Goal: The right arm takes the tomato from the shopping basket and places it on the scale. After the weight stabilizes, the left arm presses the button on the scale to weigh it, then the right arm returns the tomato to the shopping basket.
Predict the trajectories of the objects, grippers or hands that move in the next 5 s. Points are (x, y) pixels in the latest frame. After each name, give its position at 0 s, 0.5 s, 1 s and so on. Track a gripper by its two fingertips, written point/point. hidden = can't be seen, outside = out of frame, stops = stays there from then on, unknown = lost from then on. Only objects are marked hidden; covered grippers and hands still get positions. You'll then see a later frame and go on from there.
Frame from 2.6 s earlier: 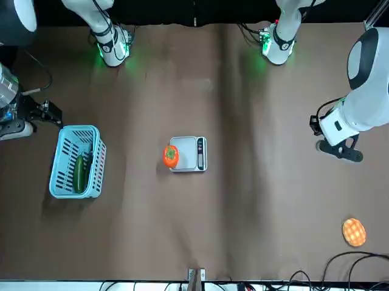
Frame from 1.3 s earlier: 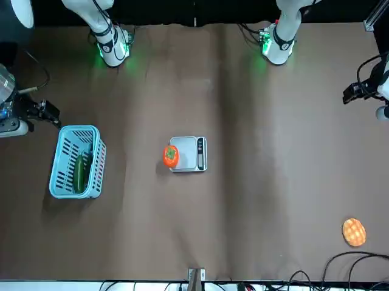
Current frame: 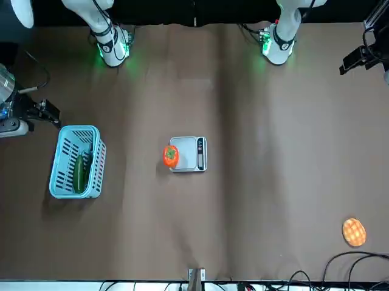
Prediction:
left gripper: (60, 124)/(60, 127) (60, 124)/(60, 127) (60, 125)/(60, 128) (59, 124)/(60, 127) (59, 124)/(60, 127) (96, 124)/(95, 128) (120, 129)/(119, 133) (140, 136)/(139, 139) (160, 142)/(160, 145) (163, 148)/(163, 151) (166, 154)/(165, 157)

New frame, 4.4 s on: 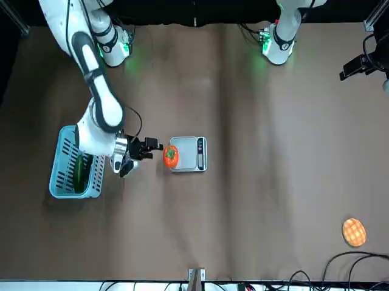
red tomato: (171, 156) (171, 156) (171, 156) (171, 156) (171, 156) (172, 157) (172, 159) (158, 161) (119, 169) (80, 173) (66, 174)
left gripper: (163, 146)/(162, 150) (165, 153)/(164, 157) (169, 153)/(167, 160) (172, 152)/(170, 161) (173, 152)/(171, 161) (173, 153)/(171, 160) (174, 156)/(171, 162) (161, 158)/(158, 164) (123, 165)/(119, 171) (86, 169)/(82, 175) (73, 171)/(69, 176)

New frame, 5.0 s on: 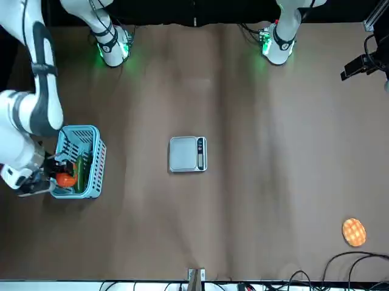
red tomato: (66, 174) (74, 173) (77, 170) (78, 175) (79, 180) (80, 183) stops
left gripper: (73, 171)/(69, 176) (81, 170)/(77, 176) (84, 167)/(80, 172) (73, 163)/(71, 168) (62, 159)/(61, 163) (52, 151)/(51, 154) (42, 133)/(42, 137) (41, 125)/(40, 129) stops

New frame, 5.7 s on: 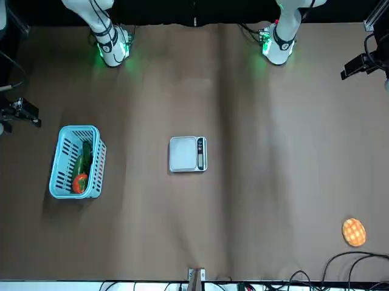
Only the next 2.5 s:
right gripper: (341, 75)/(342, 79) (341, 74)/(342, 79) (340, 69)/(341, 73) (341, 63)/(342, 68) stops

